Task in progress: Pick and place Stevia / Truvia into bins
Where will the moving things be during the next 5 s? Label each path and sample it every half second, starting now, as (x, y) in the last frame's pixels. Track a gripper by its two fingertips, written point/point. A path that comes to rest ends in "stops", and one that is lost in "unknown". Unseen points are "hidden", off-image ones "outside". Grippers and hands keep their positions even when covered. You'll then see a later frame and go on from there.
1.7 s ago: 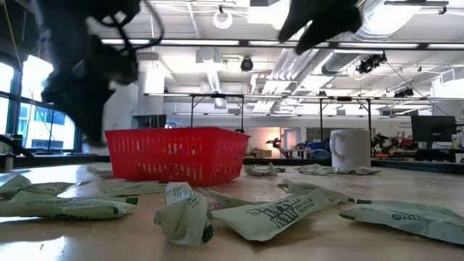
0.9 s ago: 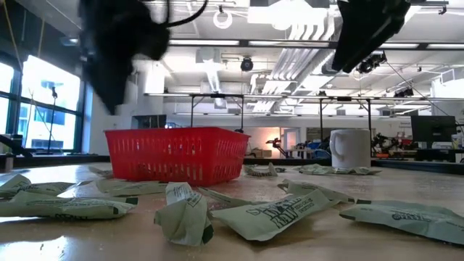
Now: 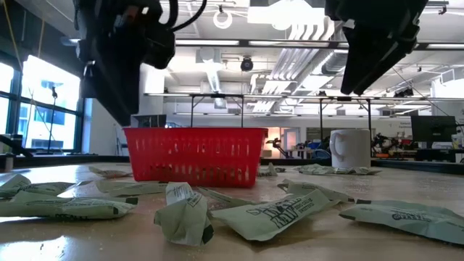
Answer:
green stevia packet: (109, 173) (109, 173) (109, 173) (105, 173) (120, 141) (165, 80) hidden hidden hidden hidden hidden
robot's left gripper: (127, 124)/(135, 112) (89, 131)/(96, 130) (95, 153)/(113, 152) (96, 177)/(107, 179) (88, 152)/(88, 152) (173, 100)/(176, 95) (132, 76)/(138, 66) (154, 119)/(164, 117) (160, 155)/(167, 156) (168, 168)/(170, 169) (186, 126)/(186, 125)
robot's right gripper: (345, 93)/(356, 93) (344, 93)/(354, 92) (341, 94)/(352, 92) (342, 94)/(353, 93) (344, 92)/(354, 90) (349, 94)/(358, 90) (374, 98)/(382, 98) (363, 108)/(371, 107) (349, 110)/(361, 109) (332, 116)/(346, 115) (332, 97)/(343, 98)

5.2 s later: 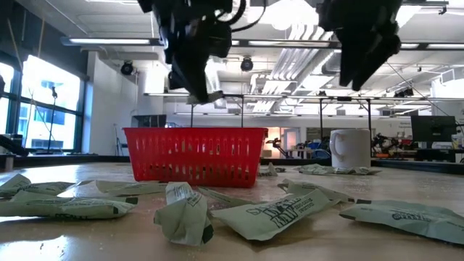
green stevia packet: (359, 171) (359, 171) (359, 171) (359, 171) (359, 171) (362, 172) (334, 136) hidden hidden hidden hidden
robot's left gripper: (205, 102)/(205, 102) (195, 105)/(205, 92) (194, 57)/(201, 38) (160, 95)/(163, 87) (144, 124)/(147, 119) (146, 123)/(149, 118) (148, 123)/(152, 117) (146, 114)/(150, 105) (138, 75)/(144, 68) (140, 95)/(146, 92) (147, 140)/(148, 141)
robot's right gripper: (344, 86)/(355, 90) (387, 116)/(396, 117) (386, 133)/(374, 126) (385, 162)/(367, 155) (365, 168)/(356, 164) (379, 182)/(372, 179) (350, 160)/(350, 160) (283, 75)/(282, 76) (249, 106)/(250, 112) (248, 65)/(255, 85) (280, 69)/(294, 81)

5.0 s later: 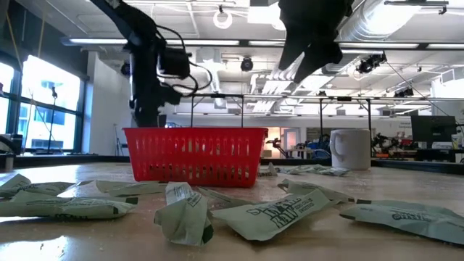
green stevia packet: hidden hidden hidden hidden hidden hidden hidden (216, 74) (214, 96) hidden hidden
robot's left gripper: (147, 140)/(148, 141) (150, 155)/(146, 157) (164, 155)/(159, 157) (155, 155)/(151, 158) (163, 155)/(152, 161) (158, 167)/(150, 169) (144, 161)/(144, 161) (211, 89)/(211, 88) (225, 91)/(224, 84) (179, 111)/(186, 109) (178, 137)/(181, 137)
robot's right gripper: (280, 69)/(294, 81) (280, 73)/(295, 85) (285, 76)/(300, 87) (284, 77)/(299, 87) (285, 78)/(300, 88) (287, 79)/(301, 88) (288, 80)/(302, 88) (316, 56)/(325, 69) (344, 33)/(353, 50) (340, 44)/(351, 57) (324, 61)/(339, 68)

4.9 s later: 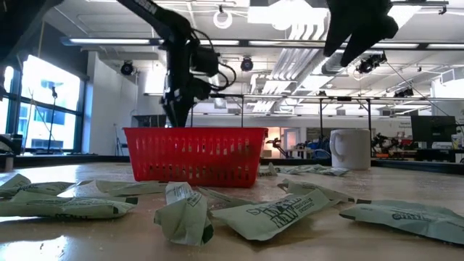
green stevia packet: (408, 220) (408, 220) (408, 220) (408, 220) (408, 220) (408, 220) (408, 220) (408, 220) (408, 220) (407, 154) hidden
robot's left gripper: (177, 131)/(182, 131) (189, 148)/(186, 149) (180, 163)/(177, 165) (183, 164)/(183, 164) (189, 101)/(189, 101) (184, 115)/(181, 107) (139, 97)/(129, 84) (99, 105)/(88, 97) (85, 110)/(72, 105) (83, 111)/(69, 106) (62, 107)/(48, 91)
robot's right gripper: (326, 57)/(341, 65) (319, 70)/(336, 76) (319, 71)/(335, 76) (319, 72)/(335, 77) (324, 70)/(338, 76) (362, 43)/(363, 60) (407, 57)/(398, 101) (459, 147)/(411, 166) (424, 241)/(416, 230) (380, 155)/(380, 156) (216, 86)/(218, 88)

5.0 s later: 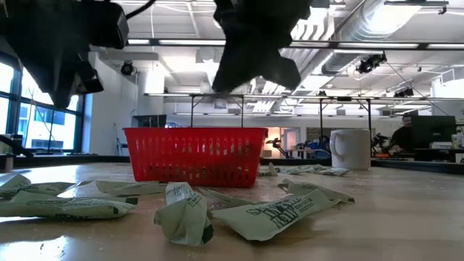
green stevia packet: (40, 189) (40, 189) (40, 189) (59, 186) (120, 59) hidden hidden hidden hidden hidden hidden
green stevia packet: (316, 192) (316, 192) (316, 192) (316, 192) (316, 192) (316, 192) (316, 191) (316, 190) (307, 145) hidden hidden
robot's left gripper: (62, 107)/(48, 91) (56, 126)/(40, 110) (61, 177)/(14, 168) (59, 195)/(45, 197) (125, 79)/(125, 79) (172, 114)/(171, 108) (86, 74)/(68, 59) (51, 83)/(41, 79) (46, 85)/(37, 82) (53, 103)/(45, 93) (92, 148)/(98, 127)
robot's right gripper: (216, 86)/(218, 88) (247, 63)/(261, 87) (340, 75)/(332, 84) (379, 121)/(369, 113) (380, 92)/(383, 91) (369, 68)/(360, 81) (357, 115)/(318, 125) (348, 207)/(307, 194) (321, 163)/(321, 163) (221, 84)/(225, 92) (281, 76)/(289, 90)

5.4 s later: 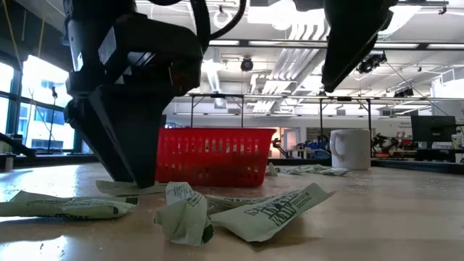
red plastic basket: (204, 157) (204, 157) (204, 157) (204, 157) (204, 157) (191, 156) (186, 155) stops
green stevia packet: (131, 188) (68, 171) hidden hidden hidden hidden hidden hidden hidden hidden hidden
green stevia packet: (270, 213) (270, 213) (270, 213) (270, 213) (266, 218) (205, 179) (193, 84) hidden hidden hidden hidden
crumpled green stevia packet: (184, 215) (184, 215) (184, 215) (184, 215) (182, 215) (165, 212) (161, 212) stops
green stevia packet: (65, 207) (65, 207) (65, 207) (65, 207) (65, 207) (60, 207) (58, 207) (58, 207) (58, 207) (78, 202) (97, 197)
green stevia packet: (235, 202) (235, 202) (235, 202) (235, 202) (224, 201) (206, 191) (200, 187) stops
robot's left gripper: (127, 189)/(147, 187) (69, 173)/(69, 173) (183, 83)/(184, 81) (130, 80)/(118, 58) outside outside outside outside (76, 139)/(39, 119) (73, 195)/outside (55, 203)/(54, 203)
robot's right gripper: (327, 83)/(329, 90) (334, 83)/(338, 87) (337, 70)/(333, 84) (383, 78)/(329, 99) (376, 203)/(290, 181) (242, 195)/(238, 193) (193, 45)/(193, 45) (211, 98)/(216, 104) (301, 97)/(286, 94) (396, 153)/(372, 136) (383, 158)/(367, 138)

